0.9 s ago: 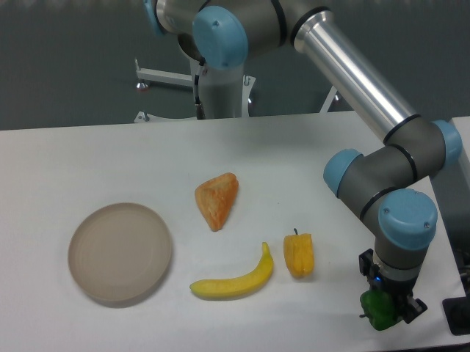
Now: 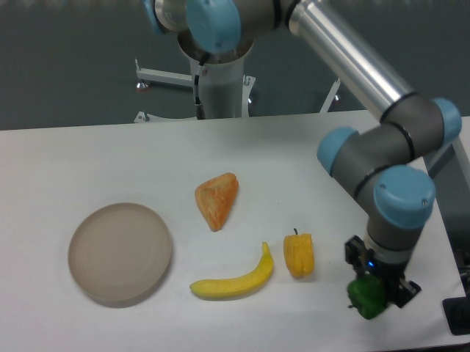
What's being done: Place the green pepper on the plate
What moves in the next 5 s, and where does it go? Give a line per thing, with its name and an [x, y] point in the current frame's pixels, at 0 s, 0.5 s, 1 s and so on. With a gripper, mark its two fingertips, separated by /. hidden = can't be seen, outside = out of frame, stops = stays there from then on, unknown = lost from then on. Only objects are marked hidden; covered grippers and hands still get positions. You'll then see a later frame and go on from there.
green pepper: [369, 296] [297, 268] [193, 257] [124, 247] [116, 241] [126, 236] [125, 242] [124, 244] stops
gripper: [387, 302]/[373, 289] [306, 267]/[290, 257] [205, 253]/[191, 245] [134, 244]/[120, 236] [124, 239]/[112, 230] [135, 235]/[123, 227] [132, 241]/[119, 234] [131, 244]/[118, 236] [138, 246]/[110, 230] [142, 244]/[114, 223] [211, 241]/[185, 217]

